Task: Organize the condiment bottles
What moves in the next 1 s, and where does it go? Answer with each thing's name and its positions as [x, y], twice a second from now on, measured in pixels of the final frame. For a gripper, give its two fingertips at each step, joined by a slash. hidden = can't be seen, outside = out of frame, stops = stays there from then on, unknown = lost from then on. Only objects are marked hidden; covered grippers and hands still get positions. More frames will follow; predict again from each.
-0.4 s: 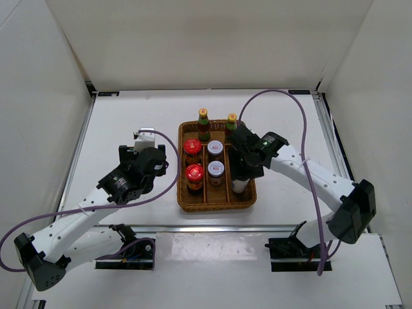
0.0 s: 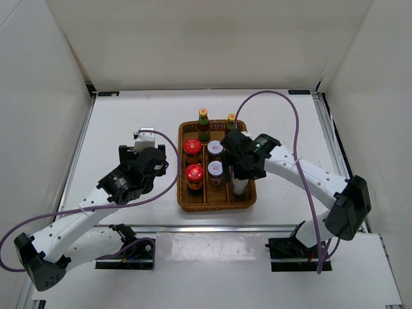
robot's right gripper: [229, 180]/[252, 178] [267, 155]/[295, 155] [297, 172]/[327, 171]

